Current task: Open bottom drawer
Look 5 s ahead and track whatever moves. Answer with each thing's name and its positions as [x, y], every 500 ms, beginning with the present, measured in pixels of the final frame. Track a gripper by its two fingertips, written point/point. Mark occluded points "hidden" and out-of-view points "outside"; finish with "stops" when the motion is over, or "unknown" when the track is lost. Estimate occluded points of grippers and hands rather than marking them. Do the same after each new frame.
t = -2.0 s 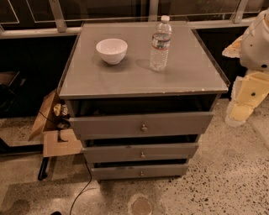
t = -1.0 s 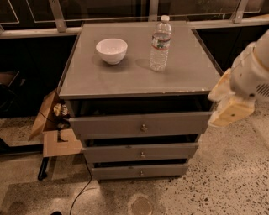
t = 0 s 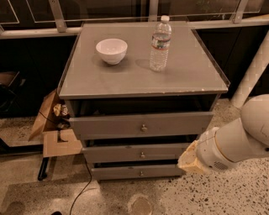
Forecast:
robot gripper with yellow fingers: [179, 162]/[179, 166] [179, 167]/[180, 170] [181, 179]/[182, 183] [176, 182]/[177, 187] [169, 187]/[169, 190] [168, 188]/[167, 193] [167, 189]/[166, 196] [162, 188]/[162, 194] [156, 187]/[156, 191] [157, 184]/[156, 193] [158, 180]/[156, 195]

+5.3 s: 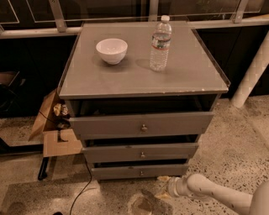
robot gripper with yellow fingers: [158, 178]/[156, 196] [160, 170]/[155, 195] [161, 161]/[155, 194] [160, 161]/[153, 191] [159, 161]/[153, 189] [160, 161]/[154, 188] [161, 162]/[156, 189] [162, 163]/[156, 190] [162, 163]/[156, 191] [163, 165]/[158, 193] [165, 166]/[160, 195]

